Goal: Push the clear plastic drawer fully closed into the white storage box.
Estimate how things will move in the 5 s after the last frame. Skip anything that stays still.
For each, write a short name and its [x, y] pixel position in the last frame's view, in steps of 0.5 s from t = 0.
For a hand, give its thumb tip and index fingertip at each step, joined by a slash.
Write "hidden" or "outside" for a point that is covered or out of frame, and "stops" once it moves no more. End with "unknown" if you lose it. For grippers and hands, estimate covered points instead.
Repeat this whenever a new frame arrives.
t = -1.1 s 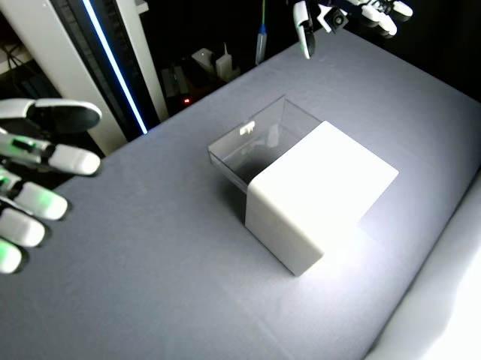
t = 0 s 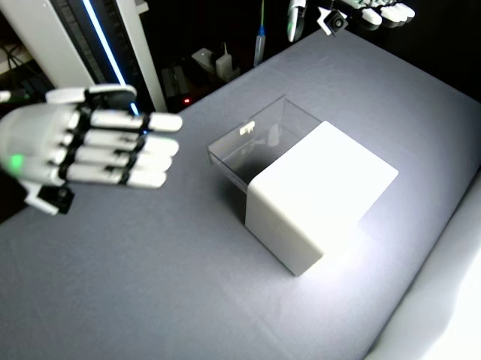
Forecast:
clear plastic drawer: [277, 156] [277, 156] [277, 156] [277, 156] [277, 156] [277, 156] [278, 157] [285, 163] [304, 179] [316, 189] [316, 189]
left robot hand: [136, 93]/[181, 122] [135, 67]/[193, 90] [136, 45]/[204, 65] [151, 66]/[216, 90] [164, 82]/[225, 106] [170, 89]/[229, 113] [170, 89]/[231, 113] [178, 100]/[240, 129] [185, 119]/[251, 150] [183, 124]/[252, 156] [176, 114]/[240, 146]
right robot hand: [292, 41]/[377, 24] [297, 42]/[381, 26] [301, 44]/[385, 28] [301, 46]/[385, 31] [300, 46]/[387, 31] [300, 47]/[386, 31] [301, 47]/[386, 31] [302, 46]/[387, 31] [303, 45]/[388, 30] stops

